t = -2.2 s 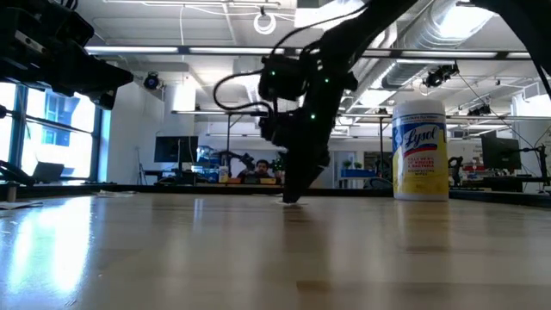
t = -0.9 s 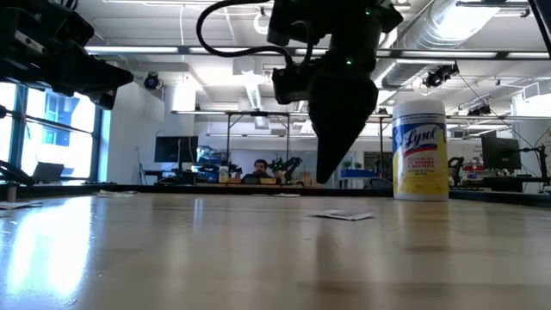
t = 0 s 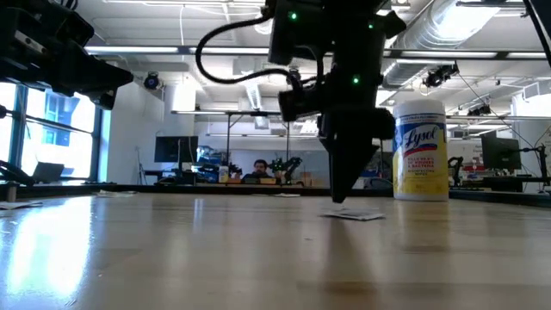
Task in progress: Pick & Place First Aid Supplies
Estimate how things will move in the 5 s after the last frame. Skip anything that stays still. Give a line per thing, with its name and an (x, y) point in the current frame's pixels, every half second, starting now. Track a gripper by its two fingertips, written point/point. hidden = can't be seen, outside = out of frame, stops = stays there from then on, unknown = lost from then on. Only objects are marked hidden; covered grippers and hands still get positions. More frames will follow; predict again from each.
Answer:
flat white wipe packet: (352, 215) (352, 215) (352, 215) (350, 214) (346, 213) (341, 215) (341, 215) (340, 215) (340, 214) (339, 211) (346, 211)
robot's right gripper: (340, 204)/(337, 197) (347, 226)/(343, 220) (360, 236)/(357, 232) (356, 232)/(356, 231) (331, 192)/(331, 192) (367, 157)/(367, 157) (342, 202)/(344, 199) (336, 211)/(337, 210) (330, 210)/(333, 210) (331, 213)/(333, 213) (337, 212)/(337, 212)

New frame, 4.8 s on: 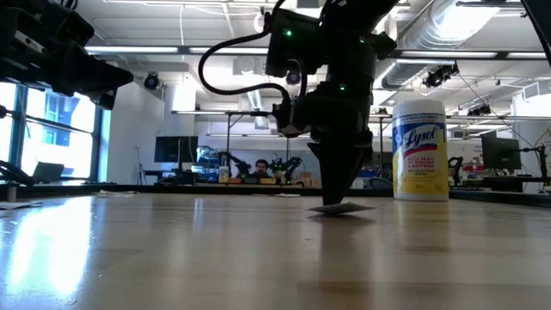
flat white wipe packet: (339, 208) (356, 214) (356, 214) (360, 214) (363, 214) (356, 210) (379, 171) hidden hidden hidden hidden
robot's right gripper: (335, 221)/(335, 221) (337, 186)/(337, 186) (330, 179)/(333, 180) (337, 207)/(340, 205) (353, 223)/(354, 220) (359, 237)/(359, 236) (356, 174)/(356, 174) outside outside outside outside

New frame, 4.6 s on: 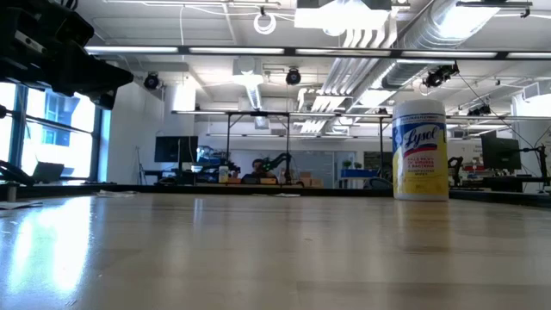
flat white wipe packet: (287, 195) (287, 195) (287, 195) (287, 195) (287, 195) (287, 195) (287, 195) (287, 195) (299, 197) (306, 198) (306, 198)
robot's right gripper: outside outside (360, 102)/(367, 104) (280, 123)/(290, 126) (290, 135)/(300, 137) (274, 164)/(283, 166) (276, 188)/(284, 189) (284, 193)/(288, 193) (310, 201)/(310, 201) (315, 205)/(311, 200) (310, 201)/(309, 197)

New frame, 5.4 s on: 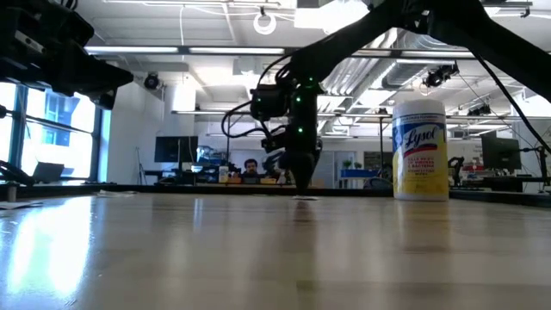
flat white wipe packet: (306, 198) (311, 200) (296, 206) (283, 208) (280, 208) (280, 208) (283, 206) (292, 187) (305, 158) (353, 121) (504, 65)
robot's right gripper: (302, 193)/(305, 187) (312, 204)/(313, 199) (300, 216)/(298, 214) (284, 207)/(288, 207) (271, 198)/(277, 199) (259, 199)/(264, 199) (273, 225)/(276, 223) (278, 226)/(278, 226) (270, 166)/(270, 166) (317, 123)/(317, 123) (544, 41)/(543, 41)

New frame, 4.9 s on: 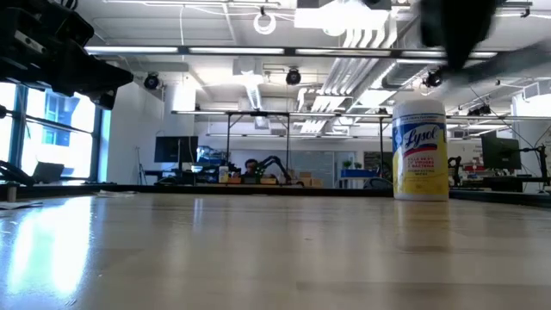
robot's right gripper: (456, 77)/(456, 77) outside outside outside outside/(332, 5) (262, 101)/(269, 104) (242, 141)/(251, 144) (252, 166)/(259, 174) (265, 184)/(269, 188) (271, 193)/(270, 191) (279, 199)/(275, 197)

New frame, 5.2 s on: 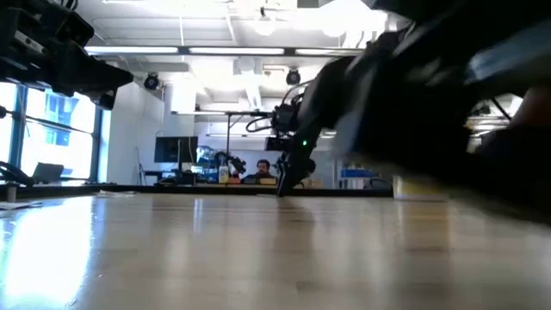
thin wrapped bandage: (268, 195) (274, 195) (278, 195) (293, 196) (308, 200) (312, 202) (312, 202) (312, 202) (315, 202) (320, 201) (320, 199)
robot's right gripper: (287, 198)/(285, 197) (318, 196)/(313, 196) (290, 191)/(288, 190) (315, 201)/(310, 202) (336, 206)/(328, 207) (340, 195)/(330, 196) (307, 195)/(303, 193) (301, 198)/(299, 197) (304, 202)/(302, 201) (306, 194)/(304, 193) (322, 220)/(319, 219)

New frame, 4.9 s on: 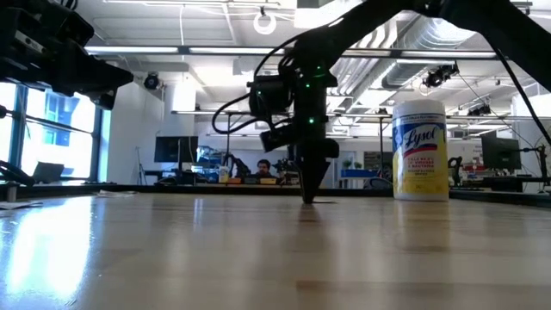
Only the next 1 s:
thin wrapped bandage: (320, 201) (320, 188) (320, 175)
robot's right gripper: (321, 218)/(319, 216) (321, 219)/(321, 219) (306, 181)/(306, 181)

